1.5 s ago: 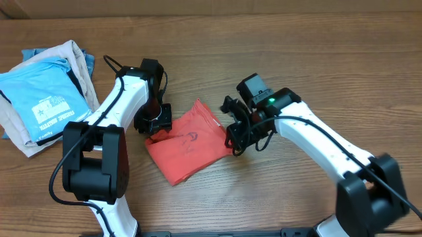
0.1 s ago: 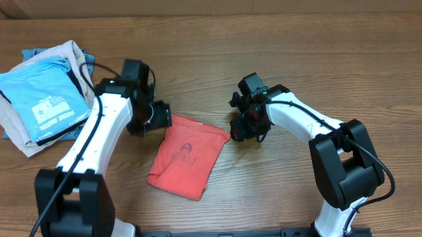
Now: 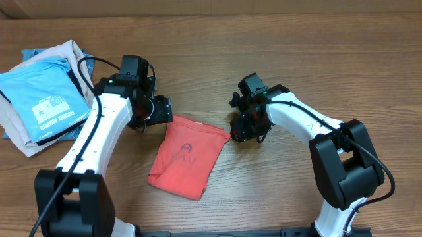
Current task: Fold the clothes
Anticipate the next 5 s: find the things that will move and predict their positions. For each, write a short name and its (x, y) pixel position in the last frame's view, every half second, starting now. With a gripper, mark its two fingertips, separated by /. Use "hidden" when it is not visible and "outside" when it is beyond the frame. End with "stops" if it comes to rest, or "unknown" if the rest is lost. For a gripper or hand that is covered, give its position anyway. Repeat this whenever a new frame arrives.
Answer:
red folded shirt: (187, 157) (187, 160) (187, 163) (160, 142) (112, 97) (82, 78) (54, 85) (46, 89) (43, 90) (41, 91) (39, 90)
robot's left gripper: (150, 121)/(172, 117) (166, 126)/(185, 125) (185, 128)/(186, 128) (160, 114)/(161, 114) (98, 64)/(99, 64) (53, 46)/(54, 46) (18, 65)/(19, 65) outside/(10, 66) outside/(2, 78) (17, 51)/(45, 33) (38, 63)/(57, 47)
robot's right gripper: (234, 139)/(246, 135) (234, 139)/(247, 135) (234, 139)/(247, 135) (259, 108)/(274, 105) (282, 93)/(298, 92) (282, 94)/(298, 93) (282, 95)/(299, 94) (282, 97)/(299, 96) (283, 99)/(299, 98) stops

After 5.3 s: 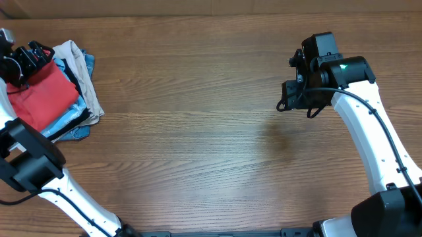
robot's left gripper: (34, 69)/(53, 52) (31, 62)/(47, 44) (54, 33)/(90, 22) (86, 71)/(124, 65) (104, 89)/(143, 89) (94, 129)/(136, 127) (101, 142)/(139, 140) (106, 143)/(143, 142) (109, 145)/(145, 145) stops
robot's right gripper: (283, 102)/(300, 101) (281, 99)/(301, 98) (265, 65)/(297, 63) (301, 71)/(329, 80) (310, 95)/(341, 105) (315, 115)/(348, 125) (310, 117)/(341, 127) (307, 119)/(338, 129) (298, 125)/(332, 122) (294, 137)/(329, 130) (294, 137)/(329, 130)

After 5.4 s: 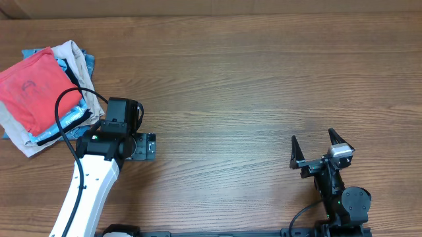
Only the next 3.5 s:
robot's left gripper: (111, 147)/(146, 147) (103, 144)/(141, 142) (103, 155)/(139, 150) (97, 143)/(132, 136) stops

